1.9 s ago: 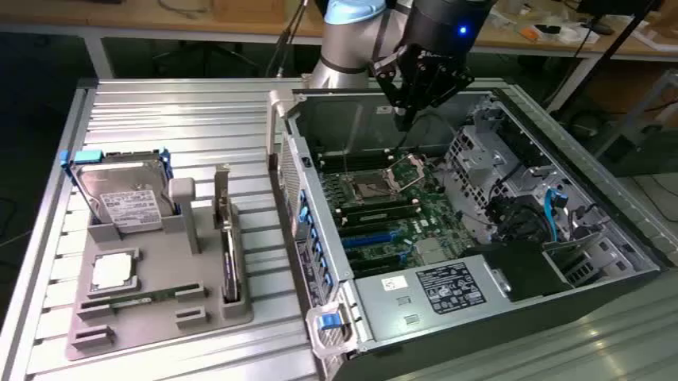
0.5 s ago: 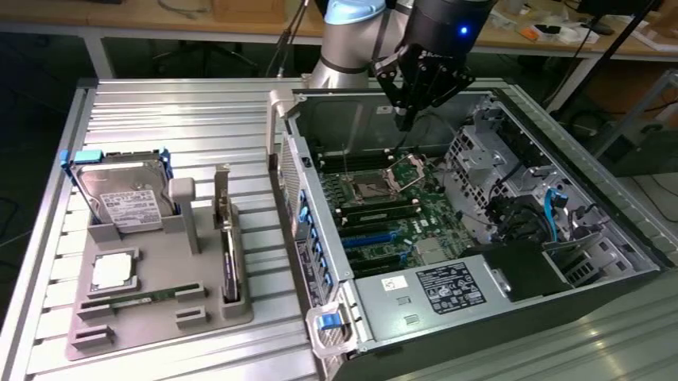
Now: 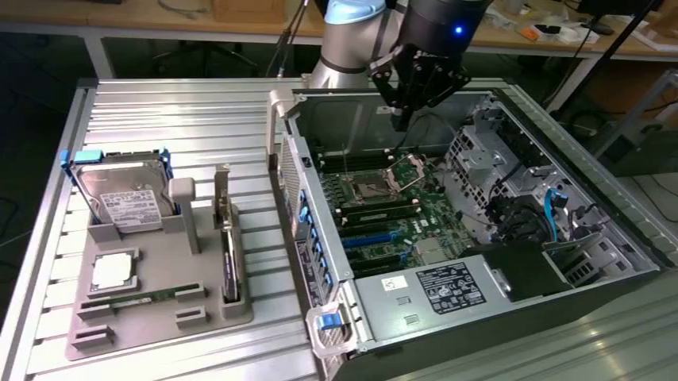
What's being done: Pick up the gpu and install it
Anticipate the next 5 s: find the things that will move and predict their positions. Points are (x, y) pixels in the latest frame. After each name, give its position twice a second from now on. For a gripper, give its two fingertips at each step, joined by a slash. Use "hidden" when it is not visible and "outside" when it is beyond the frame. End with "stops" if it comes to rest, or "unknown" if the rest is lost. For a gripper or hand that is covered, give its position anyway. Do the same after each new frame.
gripper: (398, 125)/(398, 126) (397, 126)/(397, 126) (396, 126)/(396, 126) (396, 126)/(396, 126) (395, 126)/(395, 126) (393, 126)/(393, 126) (391, 126)/(391, 126) (389, 126)/(389, 126) stops

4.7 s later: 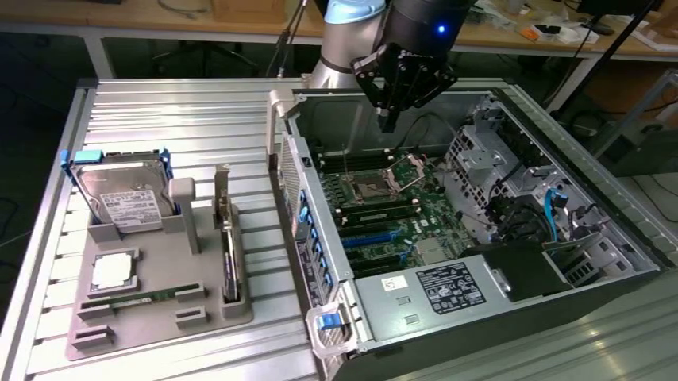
gripper: (385, 126)/(384, 126) (382, 126)/(382, 126) (380, 127)/(380, 127) (378, 127)/(378, 127) (377, 127)/(376, 127) (374, 127)/(374, 127) (372, 127)/(372, 127) (371, 127)/(370, 127) (369, 127)/(368, 127) stops

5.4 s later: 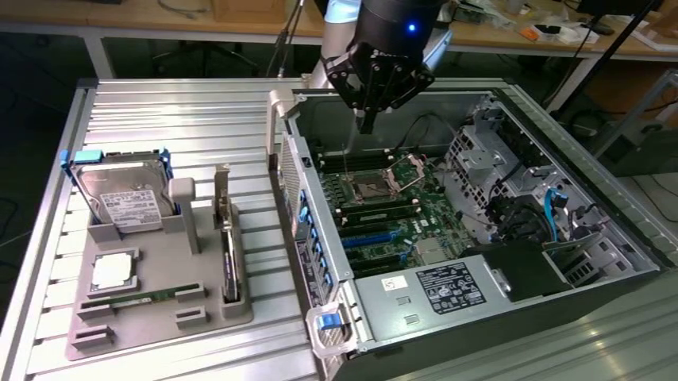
gripper: (363, 128)/(363, 128) (361, 128)/(361, 128) (359, 128)/(359, 128) (358, 128)/(357, 128) (356, 128)/(355, 128) (354, 128)/(353, 128) (350, 129)/(350, 129) (345, 129)/(344, 129) stops

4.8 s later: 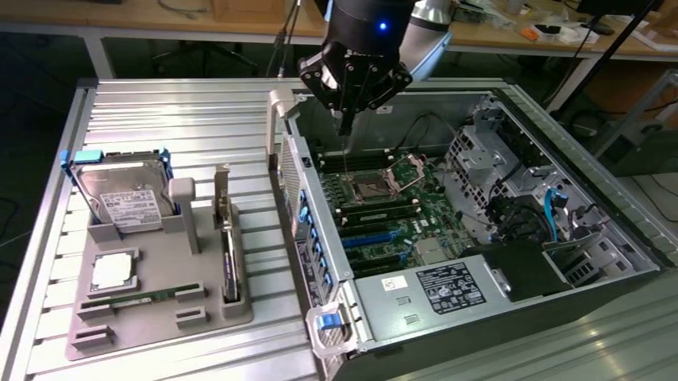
gripper: (342, 129)/(342, 129) (339, 129)/(339, 129) (335, 130)/(334, 130) (331, 130)/(330, 130) (326, 130)/(325, 130) (320, 130)/(320, 130) (316, 131)/(315, 131) (311, 133)/(311, 133) (307, 135)/(307, 135) (303, 137)/(302, 137) (297, 138)/(296, 138)

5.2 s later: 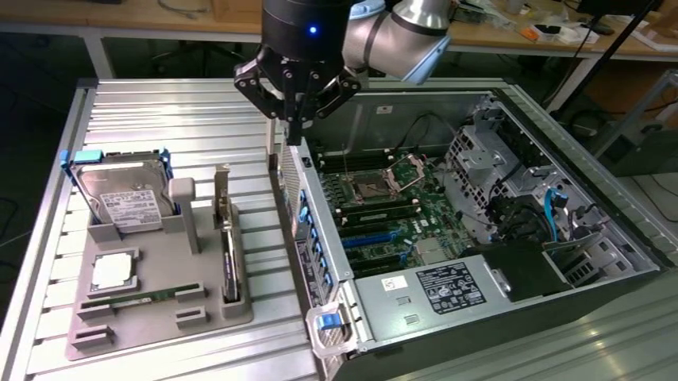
gripper: (294, 139)/(293, 139) (286, 141)/(286, 141) (278, 146)/(277, 146) (272, 151)/(272, 151) (265, 157)/(264, 157) (256, 161)/(256, 161) (248, 164)/(247, 164) (237, 166)/(236, 166) stops

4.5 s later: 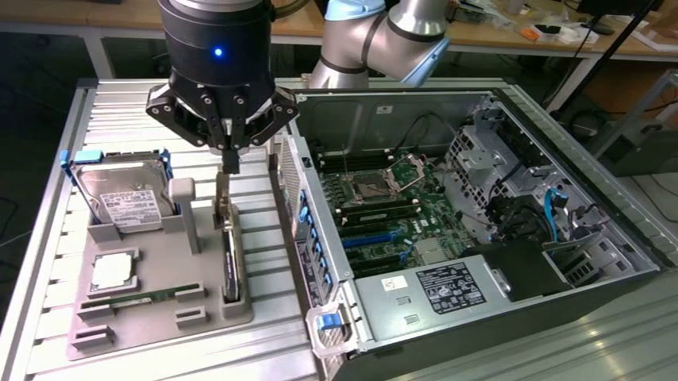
gripper: (232, 167)/(231, 167) (232, 167)/(231, 167) (237, 167)/(226, 167) (247, 166)/(216, 167) (256, 164)/(206, 166) (256, 164)/(206, 166) (256, 165)/(206, 166) (256, 167)/(207, 168) stops

